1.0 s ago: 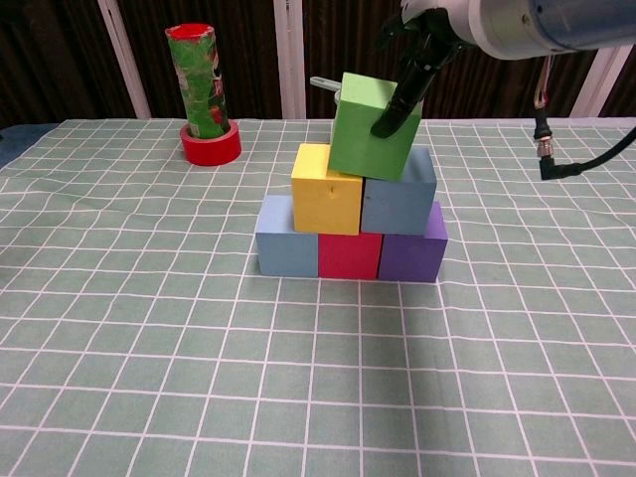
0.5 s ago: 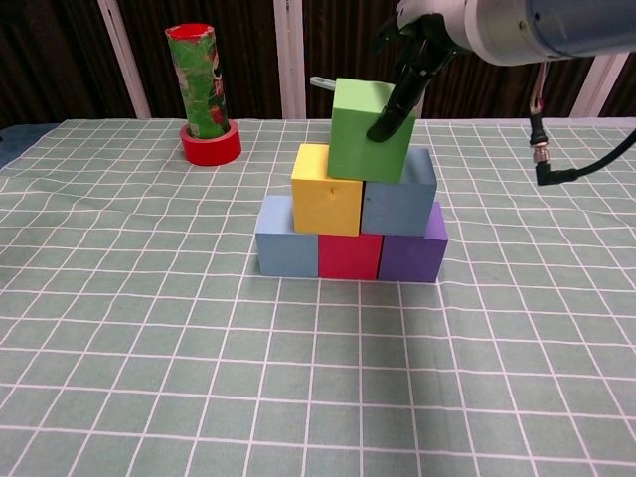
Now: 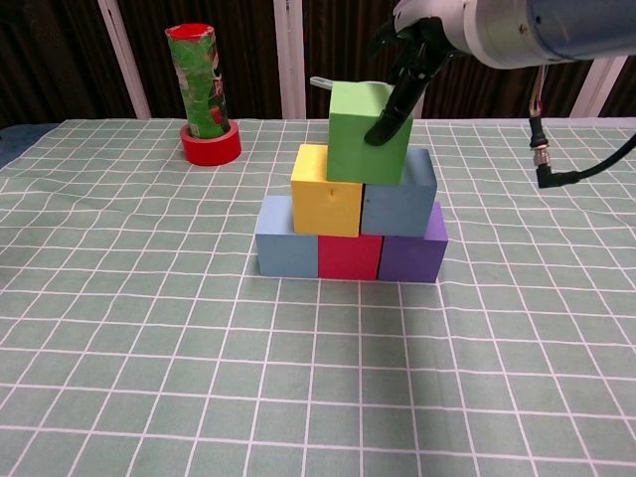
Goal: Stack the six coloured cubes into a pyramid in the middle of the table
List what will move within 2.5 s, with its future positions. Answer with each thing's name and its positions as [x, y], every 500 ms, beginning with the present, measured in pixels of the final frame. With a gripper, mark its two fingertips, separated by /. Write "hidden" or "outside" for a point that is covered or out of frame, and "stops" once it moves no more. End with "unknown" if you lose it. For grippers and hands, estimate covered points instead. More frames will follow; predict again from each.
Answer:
black robot gripper: [370, 140]/[368, 106] [374, 139]/[371, 101] [394, 135]/[387, 91] [512, 107]/[479, 64] outside outside

